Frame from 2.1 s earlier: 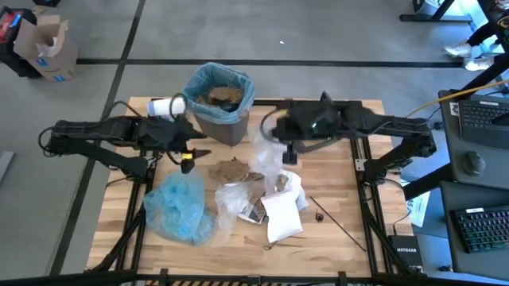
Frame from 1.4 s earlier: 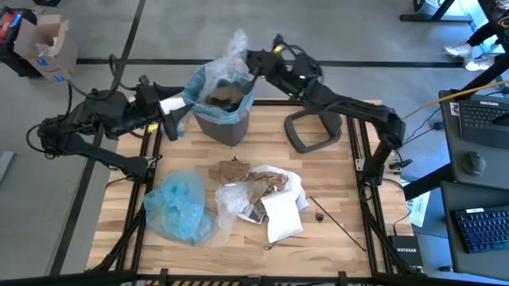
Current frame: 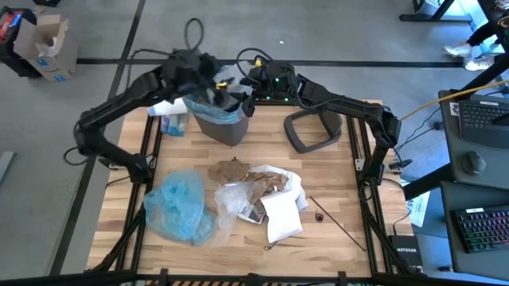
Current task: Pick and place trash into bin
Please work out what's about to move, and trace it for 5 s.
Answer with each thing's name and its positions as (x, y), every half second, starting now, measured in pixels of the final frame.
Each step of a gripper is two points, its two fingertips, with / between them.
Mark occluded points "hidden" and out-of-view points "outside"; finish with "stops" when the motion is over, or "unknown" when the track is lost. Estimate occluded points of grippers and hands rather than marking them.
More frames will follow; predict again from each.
clear plastic bag: (227, 83) (230, 87) (229, 95) (226, 96) (224, 98) (223, 102) stops
long clear plastic wrap: (229, 209) (229, 209) (229, 209) (229, 209) (229, 209) (229, 209) (229, 209) (229, 209) (229, 209) (229, 208) (233, 199)
robot's left gripper: (223, 65)/(232, 78) (216, 78)/(225, 87) (220, 102)/(228, 110) (211, 92)/(219, 101) (219, 70)/(227, 79) (225, 101)/(233, 110) (215, 77)/(223, 87) (201, 110)/(205, 124) (209, 140)/(213, 152) (211, 141)/(216, 152) (212, 139)/(217, 150)
robot's right gripper: (231, 93)/(236, 82) (240, 88)/(245, 77) (244, 87)/(249, 75) (244, 92)/(248, 79) (243, 94)/(247, 81) (243, 97)/(248, 84) (245, 97)/(250, 85) (278, 142)/(281, 129) (273, 180)/(272, 167) (254, 189)/(251, 178) (246, 161)/(246, 161)

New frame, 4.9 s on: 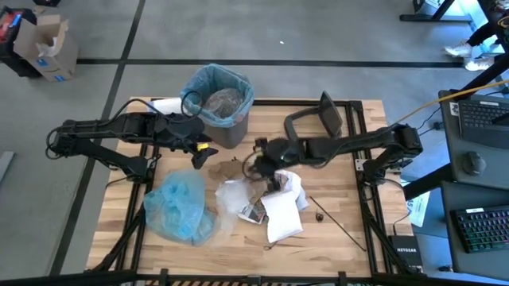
gray bin with blue liner: (219, 106) (219, 106) (219, 106) (219, 106) (219, 106) (219, 106) (219, 106) (219, 106) (219, 106) (217, 101) (218, 96)
long clear plastic wrap: (231, 205) (243, 177) (252, 128) (262, 93) (254, 101) (244, 114) (237, 114) (229, 111) (229, 109) (235, 113) (239, 111)
robot's left gripper: (212, 140)/(217, 150) (214, 133)/(219, 145) (211, 108)/(216, 122) (197, 80)/(206, 94) (200, 76)/(210, 90) (213, 78)/(220, 92) (207, 79)/(216, 90) (207, 89)/(209, 92) (213, 93)/(213, 93) (221, 109)/(221, 109) (222, 110)/(222, 110)
robot's right gripper: (248, 170)/(248, 170) (242, 119)/(242, 119) (251, 51)/(251, 51) (246, 18)/(246, 18) (216, 50)/(216, 50) (211, 63)/(211, 63) (209, 69)/(209, 69) (219, 83)/(221, 73) (248, 84)/(251, 72) (252, 96)/(254, 85) (251, 95)/(254, 84)

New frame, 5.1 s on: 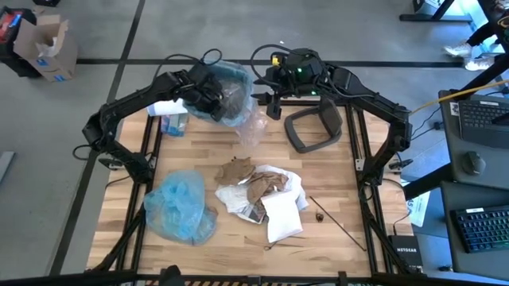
gray bin with blue liner: (218, 95) (218, 95) (213, 102) (204, 114) (202, 117) stops
clear plastic bag: (224, 98) (224, 98) hidden hidden hidden (203, 118) stops
long clear plastic wrap: (239, 110) (239, 111) (230, 117) (215, 127) (210, 126) (208, 124) (205, 122) (203, 122) (202, 123) (201, 125) (196, 132)
robot's left gripper: (221, 110)/(221, 110) (220, 111)/(220, 111) (220, 112)/(220, 112) (210, 123)/(210, 123) (208, 121)/(209, 123) (196, 108)/(200, 113) (187, 106)/(192, 112) (183, 94)/(188, 100) (177, 103)/(181, 109) (198, 111)/(199, 117) (197, 107)/(201, 113)
robot's right gripper: (251, 95)/(254, 84) (263, 64)/(268, 54) (247, 84)/(249, 76) (231, 113)/(232, 105) stops

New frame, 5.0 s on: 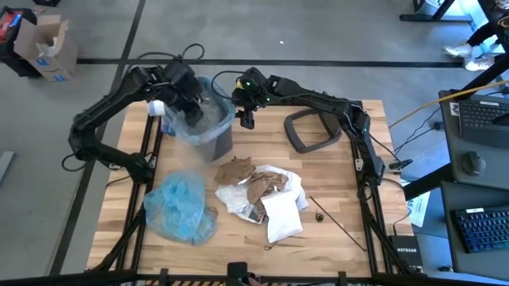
long clear plastic wrap: (196, 132) (192, 130) (193, 126) (193, 124) (193, 124) (194, 124) (194, 122) (194, 121) (196, 119) (198, 117) (201, 115)
robot's left gripper: (197, 107)/(201, 113) (206, 118)/(210, 124) (205, 125)/(209, 131) (201, 99)/(205, 105) (190, 106)/(193, 113) (188, 132)/(189, 136) (200, 110)/(203, 115) (207, 114)/(210, 119) (212, 117)/(215, 122) (212, 112)/(215, 117) (201, 84)/(207, 93)
robot's right gripper: (233, 117)/(233, 108) (233, 117)/(233, 108) (233, 117)/(233, 108) (233, 117)/(233, 108) (233, 117)/(233, 108) (233, 117)/(233, 108) (233, 117)/(233, 108) (233, 117)/(233, 108) (233, 117)/(234, 108) (232, 112)/(233, 103) (232, 103)/(233, 93)

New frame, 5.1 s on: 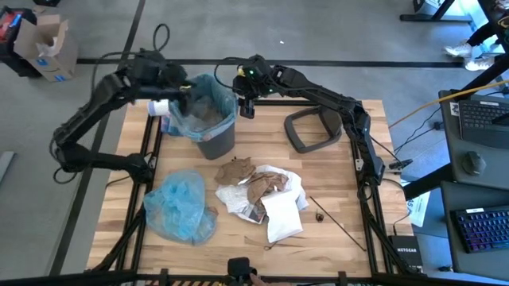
brown paper scrap: (235, 171) (235, 171) (235, 171) (235, 171) (235, 171) (235, 171) (235, 171) (235, 171) (235, 165) (227, 148) (199, 83)
white paper scrap: (232, 189) (232, 189) (232, 189) (232, 189) (232, 189) (232, 189) (232, 189) (232, 187) (233, 180) (231, 172) (231, 172)
robot's left gripper: (196, 87)/(202, 97) (198, 110)/(202, 118) (206, 122)/(210, 128) (203, 100)/(207, 106) (195, 118)/(198, 126) (193, 139)/(195, 147) (193, 139)/(194, 147) (193, 139)/(194, 148) (192, 137)/(193, 146) (183, 121)/(184, 130) (173, 113)/(177, 122)
robot's right gripper: (232, 103)/(234, 94) (233, 104)/(234, 95) (235, 105)/(236, 96) (247, 101)/(249, 91) (262, 122)/(262, 112) (259, 158)/(259, 148) (255, 174)/(253, 164) (252, 173)/(248, 166) (253, 162)/(253, 162) (250, 144)/(250, 144) (220, 100)/(220, 100)

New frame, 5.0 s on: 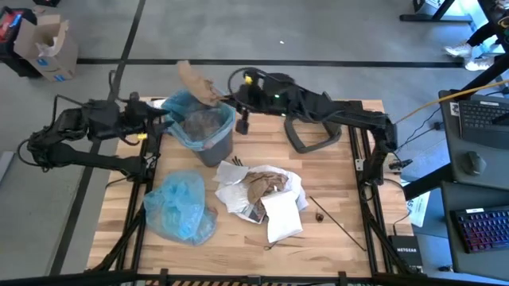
gray bin with blue liner: (201, 124) (204, 121) (207, 117) (213, 109) (219, 98) stops
long clear plastic wrap: (200, 124) (203, 121) (206, 118) (213, 109) (220, 98) hidden hidden hidden hidden hidden hidden
brown paper scrap: (199, 83) (205, 92) (211, 101) (218, 99) (224, 87) stops
white paper scrap: (231, 172) (231, 172) (231, 171) (231, 171) (231, 171) (231, 171) (230, 170) (230, 169) (229, 159) (215, 127) (208, 94)
crumpled brown paper: (265, 185) (265, 185) (265, 185) (265, 185) (265, 185) (265, 185) (265, 185) (264, 182) (262, 166) (257, 142) (251, 121)
robot's left gripper: (173, 113)/(177, 122) (174, 141)/(176, 149) (195, 148)/(198, 155) (213, 135)/(217, 142) (224, 125)/(228, 132) (213, 133)/(216, 140) (206, 136)/(209, 142) (205, 137)/(208, 143) (205, 136)/(208, 143) (195, 125)/(197, 132) (189, 124)/(192, 131)
robot's right gripper: (220, 100)/(220, 100) (216, 105)/(219, 96) (218, 109)/(223, 96) (234, 93)/(241, 79) (252, 109)/(257, 95) (245, 161)/(246, 147) (242, 185)/(240, 173) (243, 179)/(242, 176) (239, 167)/(239, 167) (231, 133)/(231, 133) (221, 70)/(221, 70)

